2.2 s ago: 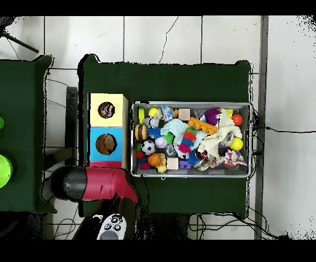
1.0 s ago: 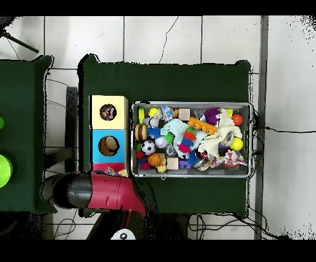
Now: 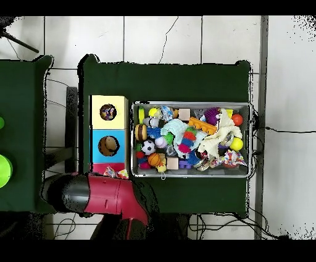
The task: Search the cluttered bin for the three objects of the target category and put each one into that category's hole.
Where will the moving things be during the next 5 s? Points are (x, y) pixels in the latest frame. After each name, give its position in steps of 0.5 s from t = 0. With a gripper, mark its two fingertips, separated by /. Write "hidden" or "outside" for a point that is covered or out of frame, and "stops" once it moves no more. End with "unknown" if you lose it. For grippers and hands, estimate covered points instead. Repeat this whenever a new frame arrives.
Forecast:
gripper: (101, 178)/(111, 181) (101, 182)/(112, 185) (100, 182)/(111, 185) (99, 181)/(111, 184) (99, 178)/(111, 181) (98, 176)/(110, 179) (103, 177)/(106, 178) (105, 178)/(105, 178) (114, 176)/(114, 176) (131, 174)/(131, 174) (140, 173)/(140, 173)

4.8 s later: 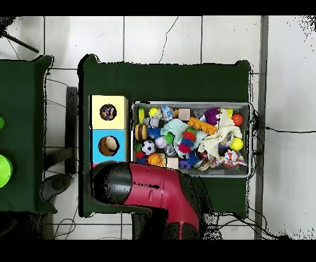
polka-dot crumpled wrapper: hidden hidden hidden (121, 181) (120, 181) (116, 180) hidden hidden hidden hidden (114, 179)
gripper: (139, 173)/(139, 173) (139, 173)/(139, 173) (133, 170)/(133, 170) (127, 167)/(127, 167) (120, 165)/(120, 165) (107, 162)/(107, 162) (107, 169)/(107, 169) (103, 178)/(103, 178) (103, 177)/(103, 177) (123, 173)/(123, 173) (144, 169)/(144, 169)

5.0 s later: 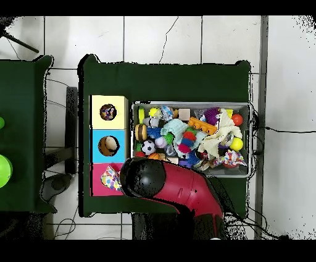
polka-dot crumpled wrapper: (114, 179) (114, 179) hidden hidden (114, 179) (114, 179) (112, 179) (107, 180) hidden hidden hidden
gripper: (143, 169)/(143, 169) (140, 167)/(140, 167) (121, 174)/(121, 174) (117, 175)/(117, 175) (121, 176)/(121, 176) (121, 176)/(121, 176) (114, 174)/(114, 174) (106, 176)/(106, 176) stops

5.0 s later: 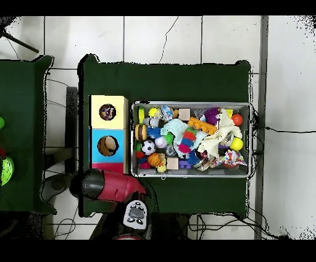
gripper: (108, 177)/(108, 177) (107, 178)/(107, 178) (108, 179)/(108, 179) (108, 180)/(108, 180) (105, 181)/(105, 181) (104, 179)/(104, 179) (105, 178)/(105, 178) (109, 175)/(109, 175) (113, 175)/(113, 175) (117, 176)/(117, 176) (118, 177)/(118, 177)

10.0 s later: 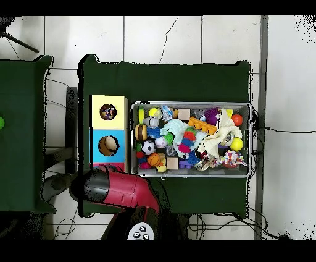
gripper: (117, 171)/(120, 171) (113, 169)/(123, 172) (107, 173)/(118, 176) (106, 173)/(116, 176) (108, 175)/(118, 178) (113, 175)/(122, 178) (113, 175)/(123, 178) (116, 176)/(122, 178) (120, 177)/(120, 177) (120, 178)/(120, 178) (108, 183)/(108, 183)

